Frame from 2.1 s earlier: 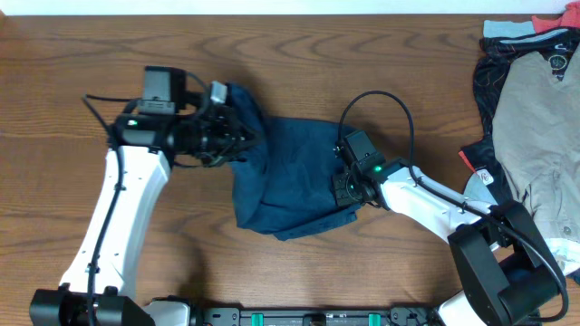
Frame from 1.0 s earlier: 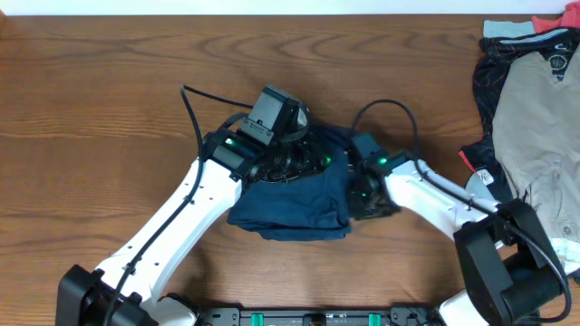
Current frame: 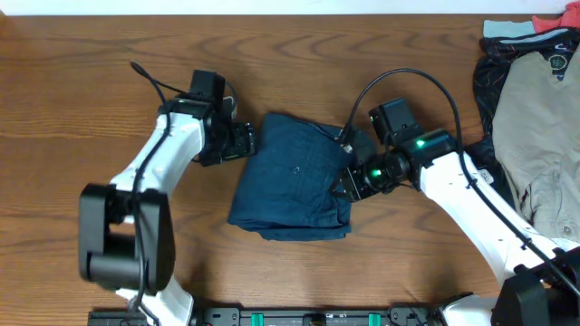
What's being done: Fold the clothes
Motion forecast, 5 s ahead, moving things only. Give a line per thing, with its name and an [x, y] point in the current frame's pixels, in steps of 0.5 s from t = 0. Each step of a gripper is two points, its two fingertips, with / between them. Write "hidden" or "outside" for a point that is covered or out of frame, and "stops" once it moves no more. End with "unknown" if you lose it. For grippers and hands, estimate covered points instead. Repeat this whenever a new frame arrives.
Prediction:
navy blue shorts: [296, 179] [293, 178] [218, 147] [106, 141] [62, 141] stops
robot's left gripper: [227, 156]/[257, 150] [267, 171]/[268, 171] [187, 142]/[187, 141] [70, 182]/[76, 138] [142, 149]/[166, 116] [206, 187]/[251, 187] [185, 200]/[233, 199] [146, 192]/[203, 193] [119, 227]/[179, 232] stops
robot's right gripper: [331, 191]/[342, 187] [330, 194]/[341, 190] [334, 195]/[346, 191] [335, 194]/[347, 189] [333, 188]/[355, 182] [370, 161]/[410, 167] [396, 189]/[438, 202] [438, 178]/[491, 182] [462, 219]/[522, 220] [447, 243]/[502, 247] [446, 241]/[501, 245]

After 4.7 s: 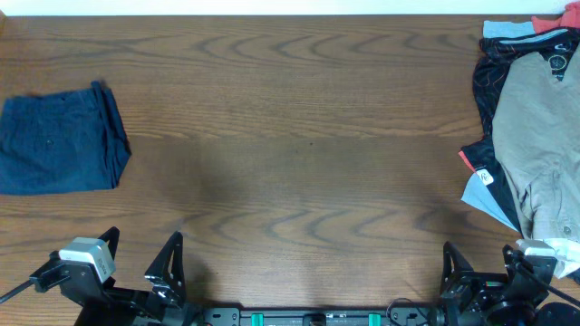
robot's left gripper: [120, 227]/[180, 232] [120, 227]/[179, 232] [120, 227]/[180, 232] [121, 227]/[180, 232] [121, 227]/[180, 232] [121, 227]/[180, 232] [121, 227]/[180, 232] [111, 240]/[170, 235] [121, 238]/[172, 221] [132, 211]/[179, 197] [123, 180]/[176, 171]
robot's right gripper: [447, 243]/[502, 247] [444, 234]/[499, 238] [433, 193]/[486, 191] [424, 176]/[477, 173] [420, 183]/[471, 179] stops

